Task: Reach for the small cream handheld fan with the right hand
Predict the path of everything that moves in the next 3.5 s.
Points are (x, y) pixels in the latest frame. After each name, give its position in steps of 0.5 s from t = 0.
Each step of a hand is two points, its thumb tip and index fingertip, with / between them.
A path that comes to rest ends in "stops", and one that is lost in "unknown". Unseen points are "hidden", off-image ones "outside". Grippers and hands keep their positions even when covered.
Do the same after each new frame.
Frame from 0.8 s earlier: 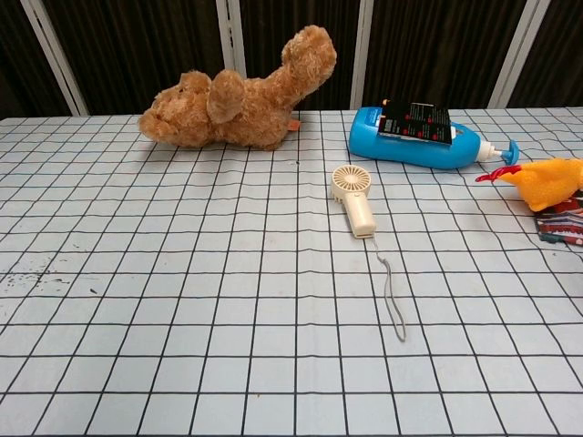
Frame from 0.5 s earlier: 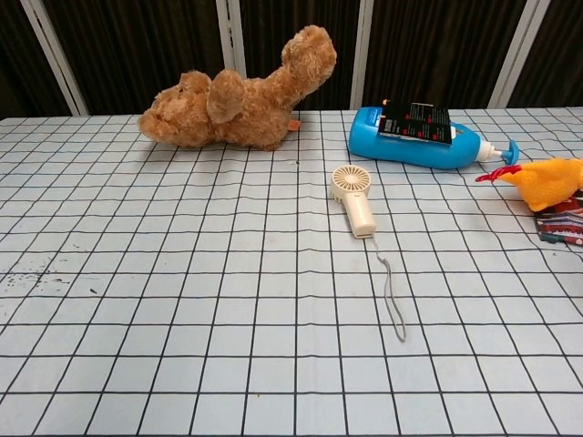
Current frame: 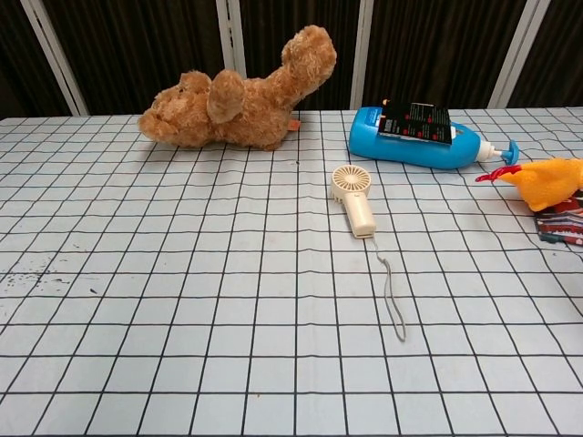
right robot hand: outside outside (426, 206)/(386, 172) (396, 215)/(364, 184) (388, 221)/(358, 191) (387, 227)/(356, 194) (385, 231)/(356, 196) (386, 178)/(353, 141)

